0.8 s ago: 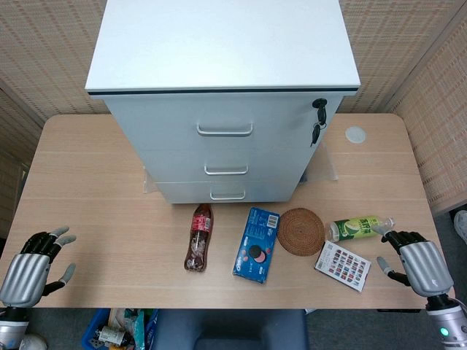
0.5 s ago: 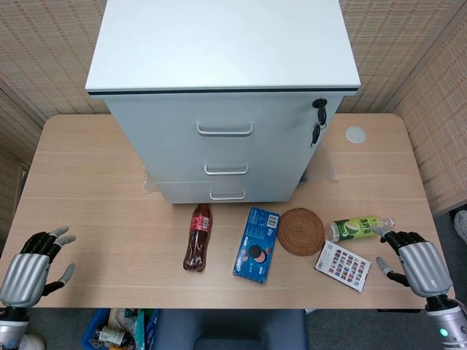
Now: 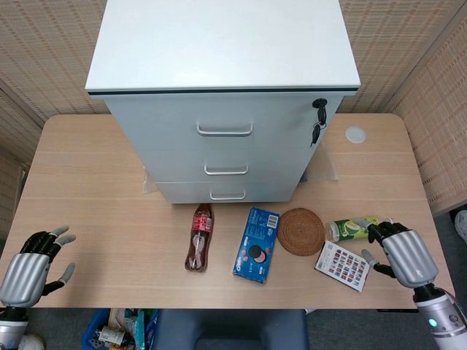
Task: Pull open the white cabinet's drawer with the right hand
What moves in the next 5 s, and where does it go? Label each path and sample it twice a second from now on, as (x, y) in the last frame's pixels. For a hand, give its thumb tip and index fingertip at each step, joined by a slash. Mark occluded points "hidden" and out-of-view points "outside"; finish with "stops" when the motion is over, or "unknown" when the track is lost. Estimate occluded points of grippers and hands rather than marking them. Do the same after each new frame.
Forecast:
white cabinet drawer: (227, 162) (227, 162) (227, 162) (227, 162) (227, 162) (227, 164) (226, 167) (226, 172) (226, 176) (226, 182) (226, 185)
right robot hand: (364, 251)/(353, 220) (321, 219)/(305, 192) (283, 203)/(262, 178) (260, 197)/(239, 173) (250, 193)/(232, 169) (249, 196)/(229, 171) (251, 204)/(230, 179) (254, 212)/(231, 188) (254, 222)/(230, 198) (252, 234)/(228, 210) (254, 249)/(227, 221)

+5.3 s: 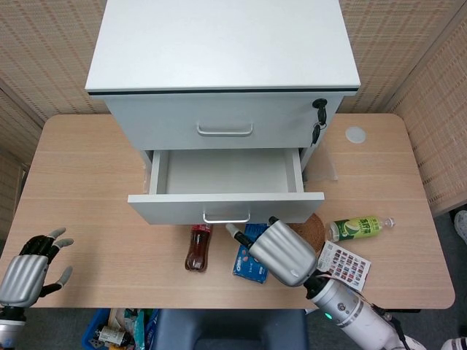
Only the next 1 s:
left robot hand: (70, 268)/(72, 241) (65, 263)/(66, 236) (72, 259)/(70, 227)
right robot hand: (257, 257)/(228, 225) (329, 241)/(312, 211) (386, 250)/(379, 213)

